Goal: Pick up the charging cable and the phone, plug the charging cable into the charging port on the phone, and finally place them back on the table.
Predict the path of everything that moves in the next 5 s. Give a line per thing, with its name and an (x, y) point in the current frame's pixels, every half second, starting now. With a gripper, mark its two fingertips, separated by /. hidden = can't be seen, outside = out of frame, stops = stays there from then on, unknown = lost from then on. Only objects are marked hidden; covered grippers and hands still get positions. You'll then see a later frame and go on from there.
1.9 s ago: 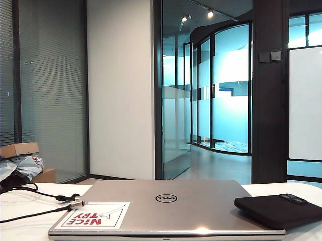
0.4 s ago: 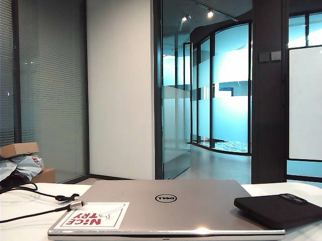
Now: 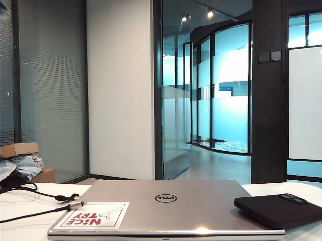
robot's left gripper: (8, 15)/(10, 15) (37, 56)/(39, 55) (29, 77)/(50, 80) (27, 115)/(47, 131) (34, 147)/(47, 168) (38, 159)/(50, 183) (43, 170)/(48, 199) (59, 172)/(65, 202) (59, 178)/(64, 209) (60, 176)/(64, 209) (60, 183)/(64, 216)

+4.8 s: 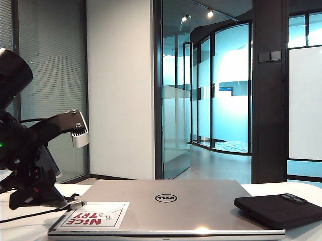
black charging cable's silver plug: (75, 205) (74, 204) (72, 202) (73, 192) (77, 157) (92, 104) (106, 72) (106, 77) (103, 89) (104, 85) (105, 82)
robot's left gripper: (61, 175)/(65, 207) (63, 182)/(67, 215) (61, 207)/(62, 211) (59, 209)/(59, 212) (66, 172)/(67, 173) (87, 113)/(89, 113) (106, 79)/(108, 78) (98, 104)/(101, 103) (98, 105)/(100, 105) (101, 97)/(103, 97) (101, 97)/(103, 96)
robot's right gripper: outside outside outside outside outside outside outside (281, 55)/(281, 56) (303, 97)/(321, 118) (309, 137)/outside (294, 167)/outside

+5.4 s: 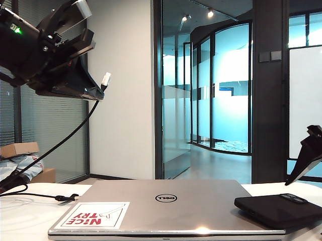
black charging cable's silver plug: (105, 82) (105, 82) (105, 82) (105, 82) (105, 82) (105, 82) (105, 82) (105, 82) (105, 82) (105, 82) (105, 91)
black phone: (281, 210) (281, 210) (279, 208) (276, 206) (268, 198) (259, 191) (277, 135) (316, 163) (320, 200) (320, 211) (312, 198)
robot's left gripper: (101, 97)/(103, 96) (101, 97)/(103, 96) (101, 97)/(103, 96) (101, 97)/(103, 96) (101, 97)/(103, 96) (101, 97)/(103, 96) (101, 97)/(103, 96) (101, 97)/(103, 96) (101, 97)/(103, 96) (101, 97)/(103, 96) (99, 106)/(101, 105)
robot's right gripper: (292, 188)/outside (281, 186)/(308, 235) (281, 183)/(306, 230) (276, 183)/(303, 228) (285, 201)/(298, 221) (283, 195)/(285, 198) (290, 122)/(292, 125) outside outside outside outside

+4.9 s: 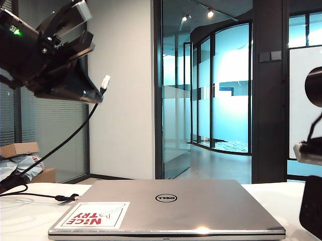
black charging cable's silver plug: (104, 85) (134, 108) (168, 127) (171, 133) (172, 135) (173, 133) (178, 120) (178, 119) stops
black phone: (316, 210) (276, 156) (232, 109) (211, 110) (182, 106) (179, 106) (182, 105) (195, 104) (192, 100) (190, 98) (188, 95)
robot's left gripper: (100, 100)/(102, 99) (130, 114)/(133, 113) (162, 154)/(166, 152) (169, 156)/(172, 154) (169, 155)/(173, 153) (169, 155)/(173, 153) (178, 138)/(182, 135) (178, 137)/(182, 135) (180, 134)/(183, 131) stops
robot's right gripper: outside (271, 150)/(274, 152) (222, 109)/(224, 111) (213, 115)/(214, 117) (173, 107)/(174, 110) (172, 106)/(172, 109) (172, 106)/(172, 109) (187, 103)/(188, 106) (185, 99)/(186, 102) (183, 98)/(183, 101) (181, 94)/(181, 97)

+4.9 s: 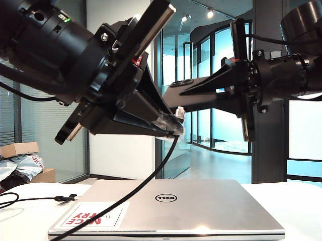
black charging cable's silver plug: (179, 117) (179, 117) (180, 116) (181, 115) (183, 113) (186, 112) (189, 112) (191, 113) (191, 114) stops
black phone: (189, 95) (186, 93) (186, 92) (187, 90) (187, 88) (188, 85) (189, 84) (191, 87) (192, 88) (193, 88) (192, 91)
robot's left gripper: (180, 134)/(183, 131) (180, 134)/(183, 131) (180, 135)/(184, 132) (181, 135)/(184, 132) (183, 131)/(186, 129) (188, 121)/(191, 118) stops
robot's right gripper: (181, 95)/(182, 98) (177, 93)/(178, 96) (177, 91)/(177, 94) (176, 89)/(177, 92) (177, 89)/(177, 91) (177, 86)/(177, 89) (177, 87)/(178, 90) (178, 84)/(178, 87) (178, 85)/(178, 88) (179, 89)/(179, 92) (179, 92)/(180, 95)

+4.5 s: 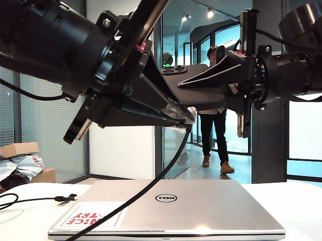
black charging cable's silver plug: (191, 115) (190, 115) (188, 115) (193, 122) hidden hidden hidden hidden hidden hidden hidden
black phone: (193, 88) (192, 91) (191, 93) (196, 100) (235, 123) (292, 152) (309, 183) (308, 205) (307, 212) (307, 216) (307, 216)
robot's left gripper: (188, 121)/(191, 117) (189, 119)/(192, 116) (187, 118)/(190, 114) (185, 116)/(189, 113) (166, 52)/(168, 49) (72, 61)/(74, 59) (68, 61)/(70, 60) (68, 61)/(70, 60) (67, 63)/(69, 61) (41, 30)/(43, 29) (35, 72)/(37, 70)
robot's right gripper: (179, 89)/(179, 92) (179, 92)/(180, 95) (178, 95)/(179, 98) (179, 97)/(179, 99) (226, 114)/(227, 116) (299, 156)/(301, 158) (314, 184)/(316, 185) (310, 202)/outside outside outside outside

